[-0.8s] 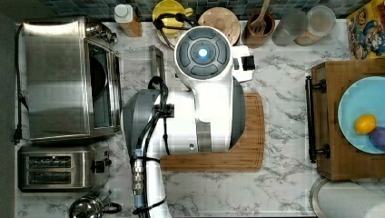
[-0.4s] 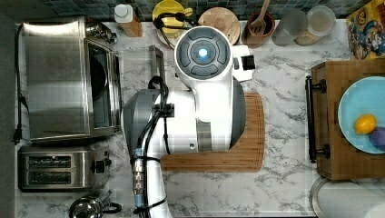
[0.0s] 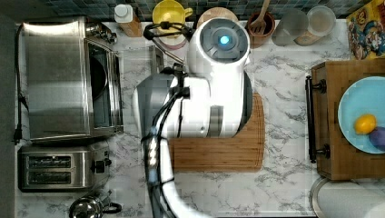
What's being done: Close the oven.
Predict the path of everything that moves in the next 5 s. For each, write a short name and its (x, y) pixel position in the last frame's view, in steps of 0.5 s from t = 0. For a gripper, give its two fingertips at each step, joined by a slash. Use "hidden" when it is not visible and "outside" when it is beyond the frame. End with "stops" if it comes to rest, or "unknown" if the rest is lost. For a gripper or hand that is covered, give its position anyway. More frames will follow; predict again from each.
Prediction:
glass toaster oven door: (142, 89) (142, 89) (142, 89) (142, 89) (142, 89) (142, 89) (142, 89) (142, 89) (142, 89) (133, 89) (124, 88)
gripper: (197, 83)/(191, 81) (182, 73)/(177, 73) (184, 79)/(179, 78) (186, 78)/(181, 77) (183, 85)/(179, 84) (170, 86)/(166, 86) (166, 86)/(163, 86) (166, 88)/(163, 88) (165, 89)/(161, 88) (154, 86)/(149, 86) (138, 81)/(133, 82)

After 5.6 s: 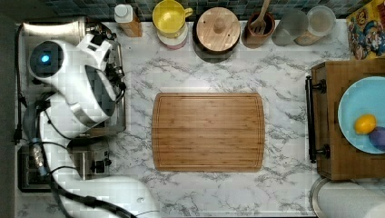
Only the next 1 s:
glass toaster oven door: (113, 87) (105, 87) (100, 87)
gripper: (113, 80)/(108, 82) (91, 86)/(86, 88) (98, 80)/(93, 82)

